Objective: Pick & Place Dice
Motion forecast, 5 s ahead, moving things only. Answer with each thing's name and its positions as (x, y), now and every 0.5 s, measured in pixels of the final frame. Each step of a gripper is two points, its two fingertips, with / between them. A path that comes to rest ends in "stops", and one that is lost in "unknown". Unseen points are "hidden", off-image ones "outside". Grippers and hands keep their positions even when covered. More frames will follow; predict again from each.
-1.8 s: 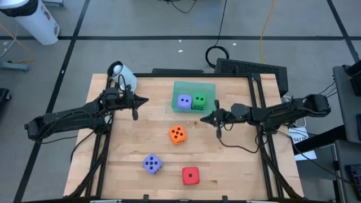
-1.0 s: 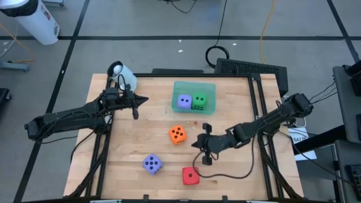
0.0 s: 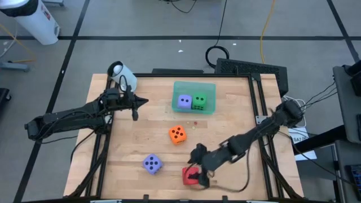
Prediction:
red die: (191, 175) hidden (191, 177) (190, 178) hidden hidden (191, 180) (193, 182) hidden (184, 158) (185, 159)
robot's right gripper: (188, 179)/(188, 165) (187, 182)/(186, 167) (190, 180)/(190, 166) (187, 180)/(189, 166) (190, 182)/(191, 169) (193, 184)/(192, 170) (190, 185)/(187, 171) (195, 184)/(189, 169) (187, 171)/(185, 155) (184, 165)/(183, 149) (188, 169)/(183, 153)

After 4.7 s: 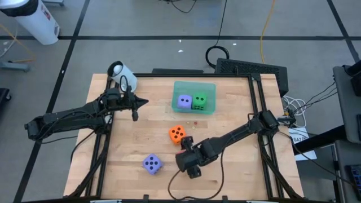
robot's right gripper: (186, 167)/(182, 151) (186, 166)/(183, 150) (188, 166)/(185, 150) (191, 165)/(189, 154) (187, 163)/(186, 152) (187, 164)/(185, 148) (187, 166)/(185, 149) (187, 166)/(186, 149) (188, 164)/(187, 148) (185, 161)/(183, 144) (189, 169)/(186, 152)

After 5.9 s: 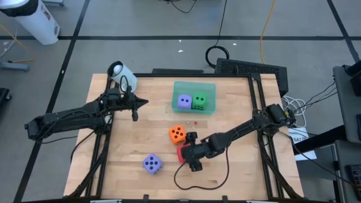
red die: (186, 153) (186, 153) (186, 153) (186, 148) (189, 100) (189, 81) (184, 85) (186, 87) (184, 90) stops
robot's left gripper: (148, 101)/(149, 102) (148, 101)/(149, 102) (149, 101)/(149, 102) (148, 101)/(149, 102) (149, 100)/(149, 101) (148, 95)/(149, 96) (148, 91)/(148, 92) (148, 92)/(148, 93) (156, 94)/(157, 94) (174, 85)/(174, 85) (183, 86)/(183, 86)
robot's right gripper: (186, 161)/(184, 145) (190, 161)/(188, 146) (192, 162)/(190, 147) (187, 155)/(184, 139) (190, 101)/(194, 86) (186, 86)/(190, 73) (180, 90)/(182, 78) (183, 93)/(185, 81) (182, 95)/(183, 83) stops

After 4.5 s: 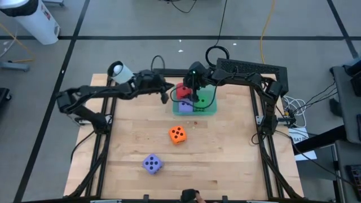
purple die: (186, 105) (186, 105) (186, 106) (186, 107) (186, 108) (186, 108) (186, 109) (186, 109) (186, 109) (186, 110) (187, 113)
robot's left gripper: (174, 85)/(174, 85) (183, 86)/(183, 86) (180, 89)/(180, 90) (180, 86)/(180, 86) (185, 88)/(185, 88) (182, 87)/(182, 87) (175, 82)/(175, 82) (177, 91)/(177, 91) (181, 90)/(181, 90) (182, 88)/(182, 88) (180, 85)/(180, 85)
robot's right gripper: (183, 96)/(183, 83) (183, 96)/(182, 83) (182, 97)/(180, 84) (182, 97)/(181, 85) (182, 99)/(180, 87) (182, 100)/(179, 87) (180, 95)/(178, 83) (179, 98)/(177, 87) (179, 99)/(175, 87) (177, 94)/(175, 83) (176, 92)/(175, 81)

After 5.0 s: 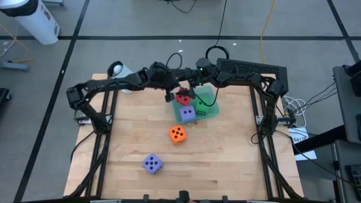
purple die: (187, 113) (187, 113) (187, 113) (187, 111) (186, 109) (186, 109) (186, 109) (183, 109) (180, 109) stops
robot's left gripper: (180, 85)/(180, 85) (166, 86)/(166, 86) (159, 91)/(159, 91) (159, 91)/(159, 91) (158, 92)/(159, 92) (161, 98)/(161, 98) (165, 106)/(165, 106) (165, 102)/(165, 102) (165, 102)/(165, 102) (165, 101)/(165, 101) (168, 105)/(168, 105)
robot's right gripper: (176, 92)/(175, 81) (181, 90)/(181, 78) (180, 95)/(180, 94) (181, 99)/(181, 99) (178, 95)/(178, 95) (184, 93)/(184, 93) (193, 107)/(193, 107) (192, 105)/(192, 105) (187, 107)/(187, 107) (199, 97)/(199, 97) (208, 95)/(208, 95)

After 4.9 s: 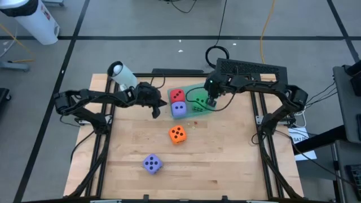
purple die: (179, 109) (177, 109) (174, 110) (171, 111) (171, 112) (171, 112) (171, 112) (170, 112) (169, 113) (167, 112) (166, 112)
green die: (199, 103) (197, 103) (192, 107) (187, 111) (190, 111) (192, 111) (189, 113) (187, 115) (184, 117) stops
translucent green container: (191, 100) (190, 101) (188, 105) (186, 109) (186, 109) (186, 109) (185, 110) (184, 111) (183, 113) (181, 113) (179, 114)
robot's left gripper: (167, 104)/(167, 104) (166, 104)/(166, 104) (168, 104)/(168, 104) (169, 104)/(170, 104) (169, 103)/(169, 103) (169, 103)/(170, 103) (170, 103)/(170, 104) (170, 103)/(170, 103) (171, 102)/(171, 102) (170, 98)/(170, 98) (168, 95)/(168, 96)
robot's right gripper: (208, 93)/(208, 93) (204, 99)/(204, 99) (194, 110)/(194, 110) (194, 109)/(194, 109) (196, 107)/(196, 107) (197, 105)/(197, 105) (191, 114)/(191, 114) (189, 110)/(189, 110) (189, 113)/(189, 113) (190, 119)/(190, 119) (190, 119)/(190, 119)

